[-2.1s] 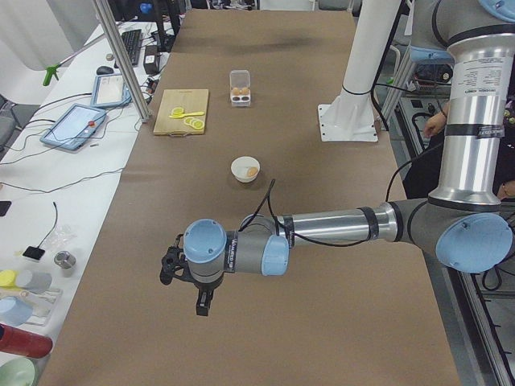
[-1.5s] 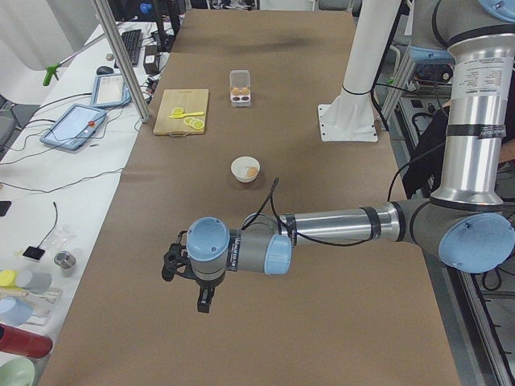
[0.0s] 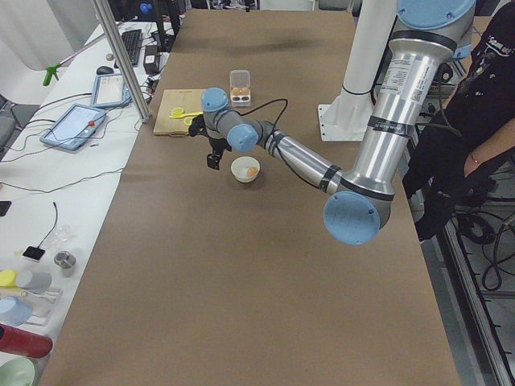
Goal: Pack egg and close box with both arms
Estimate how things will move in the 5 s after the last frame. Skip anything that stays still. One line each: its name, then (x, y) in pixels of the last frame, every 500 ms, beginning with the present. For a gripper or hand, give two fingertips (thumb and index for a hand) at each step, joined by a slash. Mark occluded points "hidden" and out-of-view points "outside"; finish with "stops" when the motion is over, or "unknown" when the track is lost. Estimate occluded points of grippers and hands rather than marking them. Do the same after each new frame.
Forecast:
left gripper: (212, 169)/(216, 166) (225, 169)/(230, 167) (235, 169)/(240, 168) (238, 171)/(244, 170) (241, 174)/(247, 170) (241, 175)/(250, 169) (241, 176)/(252, 169) (242, 176)/(253, 169) (244, 177)/(254, 170) (245, 178)/(254, 170) (242, 167)/(251, 159)
bystander's hand: (466, 166)/(465, 176) (469, 184)/(468, 192) (469, 195)/(467, 202) (464, 193)/(462, 200) (464, 191)/(462, 198) (468, 192)/(466, 200) (471, 194)/(470, 201) (471, 192)/(470, 200) (470, 189)/(468, 196) (468, 186)/(466, 193) (461, 172)/(460, 179)

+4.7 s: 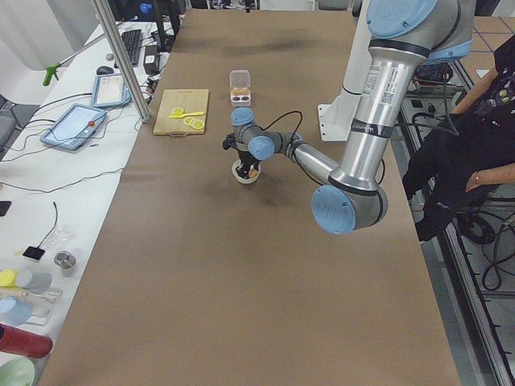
brown egg: (253, 173) (248, 156) (243, 138) (238, 121) hidden hidden hidden hidden (241, 90) (242, 94) (243, 97)
left gripper: (245, 178)/(254, 170) (241, 161)/(249, 154) (236, 144)/(244, 137) (232, 127)/(239, 120) (229, 112)/(237, 107) (227, 98)/(234, 94) (231, 96)/(238, 92) (235, 93)/(241, 90) (239, 93)/(243, 90) (240, 97)/(244, 93) (241, 99)/(245, 95)
bystander's hand: (468, 185)/(466, 192) (458, 165)/(457, 173) (448, 145)/(448, 153) (439, 125)/(439, 134) (432, 125)/(432, 133) (426, 125)/(425, 133) (433, 126)/(432, 135) (439, 128)/(438, 136) (442, 128)/(441, 137) (438, 128)/(438, 136) (437, 127)/(436, 136)

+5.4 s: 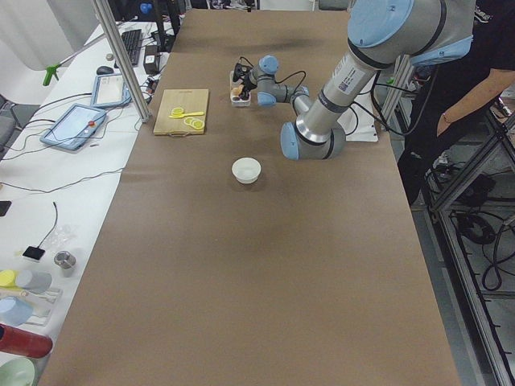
left gripper: (243, 100)/(247, 96) (244, 100)/(248, 95) (242, 102)/(246, 97) (240, 104)/(244, 101) (237, 107)/(241, 104) (221, 125)/(226, 123) (204, 145)/(209, 143) (187, 165)/(192, 164) (187, 176)/(193, 174) (190, 184)/(196, 183) (191, 192)/(198, 190)
right gripper: outside outside outside outside outside outside outside (250, 39)/(257, 41) (247, 49)/(253, 50) (243, 62)/(248, 60) (239, 69)/(244, 67)
bystander's hand: (439, 128)/(437, 137) (437, 128)/(436, 137) (437, 128)/(436, 137) (437, 128)/(436, 137) (438, 129)/(436, 137) (438, 129)/(437, 138) (438, 130)/(437, 139) (439, 131)/(438, 140) (455, 150)/(454, 158) (475, 171)/(473, 179) (487, 184)/(484, 192)

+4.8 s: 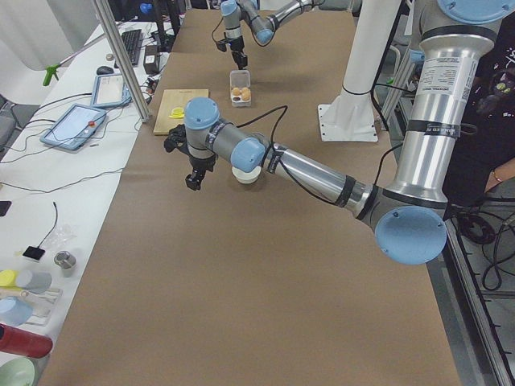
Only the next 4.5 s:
left gripper: (192, 190)/(198, 188) (191, 195)/(197, 194) (190, 201)/(197, 200) (190, 207)/(196, 206) (189, 219)/(195, 218) (187, 231)/(194, 230) (186, 243)/(193, 242) (163, 271)/(170, 271) (152, 292)/(159, 293) (160, 294)/(167, 294)

